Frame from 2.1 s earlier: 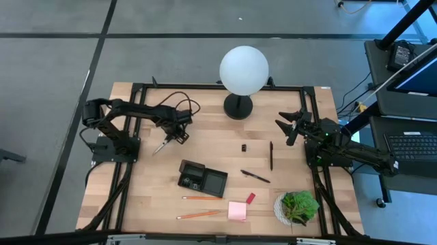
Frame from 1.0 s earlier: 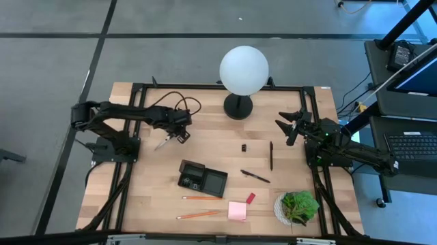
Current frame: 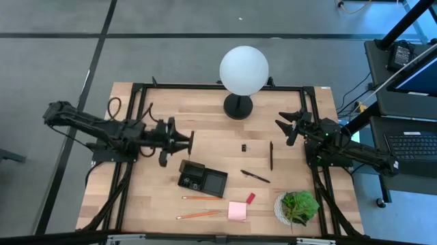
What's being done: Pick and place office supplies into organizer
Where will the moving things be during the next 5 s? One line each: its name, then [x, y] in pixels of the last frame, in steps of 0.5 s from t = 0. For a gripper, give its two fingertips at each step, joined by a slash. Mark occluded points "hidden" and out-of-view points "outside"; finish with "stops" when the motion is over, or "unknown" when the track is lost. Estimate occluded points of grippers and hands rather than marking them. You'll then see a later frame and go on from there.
red-handled scissors: [191, 144] [191, 157] [196, 164] [198, 167] [204, 169] stops
robot's left gripper: [193, 141]/[192, 144] [194, 155]/[193, 159] [198, 163]/[197, 167] [199, 164]/[197, 169] [198, 160]/[196, 167] [195, 180]/[193, 188] [192, 198]/[191, 205] [192, 202]/[191, 208] [187, 193]/[187, 198] [183, 190]/[183, 194] [184, 189]/[184, 193]

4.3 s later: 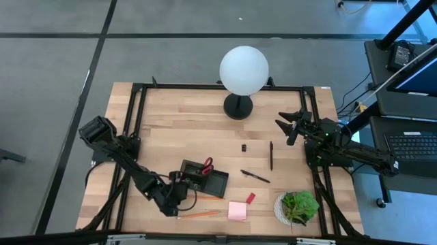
orange pencil: [203, 197] [203, 197] [203, 196] [203, 195] [203, 195] [203, 190] [205, 193] [204, 195] [206, 187] [192, 175] [178, 162]
robot's left gripper: [186, 193]/[186, 197] [184, 190]/[184, 194] [184, 188]/[184, 192] [187, 188]/[187, 192] [187, 189]/[187, 192] [188, 192]/[188, 193] [189, 195]/[189, 195] [190, 196]/[190, 196] [188, 185]/[188, 186] [173, 167]/[173, 168] [159, 158]/[159, 158]

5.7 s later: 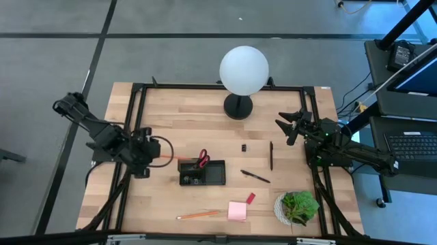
orange pencil: [171, 157] [185, 161] stops
robot's left gripper: [159, 155]/[159, 155] [170, 159]/[170, 160] [174, 160]/[174, 162] [174, 157]/[174, 162] [179, 185]/[178, 190] [181, 199]/[179, 205] [188, 215]/[187, 220] [189, 216]/[189, 221] [191, 214]/[190, 219] [192, 213]/[189, 223] [189, 212]/[189, 223]

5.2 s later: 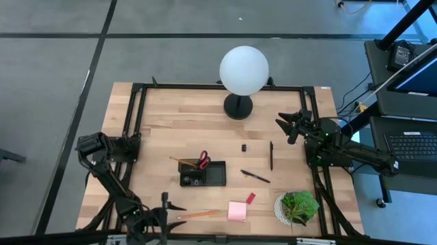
orange pencil: [199, 215] [199, 215] [199, 215] [199, 215] [199, 215] [199, 215] [199, 216] [199, 215] [199, 214] [199, 211] [200, 188]
robot's left gripper: [187, 210]/[187, 221] [188, 211]/[188, 221] [188, 210]/[189, 219] [189, 214]/[189, 224] [189, 214]/[189, 224] [189, 214]/[189, 224] [189, 215]/[189, 222] [189, 217]/[189, 219] [189, 216]/[189, 217] [189, 214]/[189, 215] [190, 190]/[190, 191]

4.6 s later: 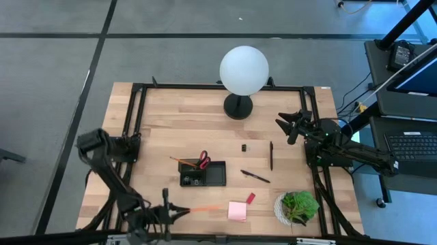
orange pencil: [199, 210] [200, 183] [186, 172] [183, 167] [179, 163] [180, 160] [184, 161] stops
robot's left gripper: [190, 210]/[190, 211] [187, 182]/[187, 183] [173, 168]/[173, 169] [168, 159]/[168, 160] [165, 155]/[165, 156] [170, 158]/[170, 159] [178, 157]/[178, 158] [180, 155]/[181, 161] [196, 171]/[193, 177] [216, 194]/[214, 199] [230, 203]/[230, 204]

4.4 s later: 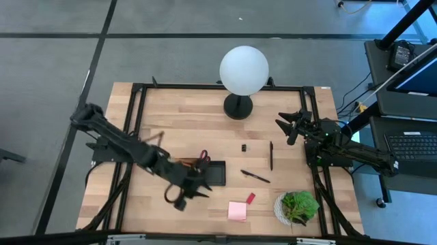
pink sticky note pad: [237, 212] [237, 212] [237, 212] [237, 212] [237, 212] [238, 209] [241, 202] stops
robot's left gripper: [211, 191]/[209, 196] [228, 201]/[228, 204] [234, 208]/[234, 209] [233, 210]/[233, 210] [231, 209]/[231, 210] [231, 206]/[231, 206] [234, 198]/[234, 198] stops
robot's right gripper: [276, 120]/[279, 114] [276, 120]/[279, 114] [276, 120]/[279, 114] [276, 120]/[279, 114] [280, 122]/[282, 113] [278, 117]/[281, 105] [257, 146]/[258, 134] [251, 191]/[249, 179] [244, 206]/[241, 195] [244, 212]/[241, 201] [249, 215]/[244, 205]

